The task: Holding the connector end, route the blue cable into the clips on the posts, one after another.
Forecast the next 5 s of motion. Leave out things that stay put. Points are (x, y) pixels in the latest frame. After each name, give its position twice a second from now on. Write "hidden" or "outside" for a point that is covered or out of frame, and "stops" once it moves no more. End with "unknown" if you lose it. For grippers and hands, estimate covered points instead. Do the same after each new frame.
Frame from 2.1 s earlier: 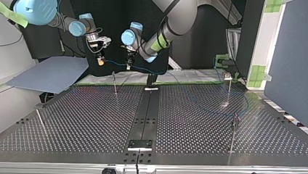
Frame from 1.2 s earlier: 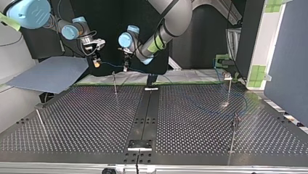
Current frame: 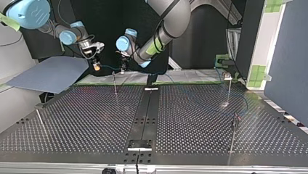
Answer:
robot's left gripper: (122, 72) (121, 73) (122, 77) (122, 78) (123, 79) (124, 84) (126, 85) (126, 87) (126, 85) (127, 80) (121, 71)
robot's right gripper: (98, 66) (98, 69) (98, 71) (97, 73) (95, 75) (93, 78) (92, 81) stops

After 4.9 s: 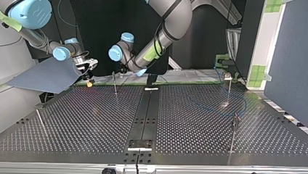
robot's left gripper: (122, 73) (118, 68) (118, 70) (118, 70) (118, 70) (112, 71) (120, 82) (124, 76) (129, 72) (131, 72) (135, 70)

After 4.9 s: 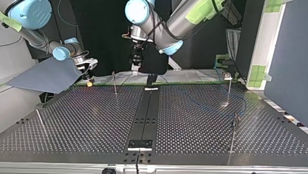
blue cable: (191, 99) (191, 99) (189, 100) (187, 99) (185, 98) (184, 98) stops
robot's left gripper: (134, 70) (139, 66) (149, 57) (155, 48) (163, 35) (170, 28) stops
robot's right gripper: (91, 82) (91, 82) (87, 82) (84, 80) (79, 83) (73, 90) stops

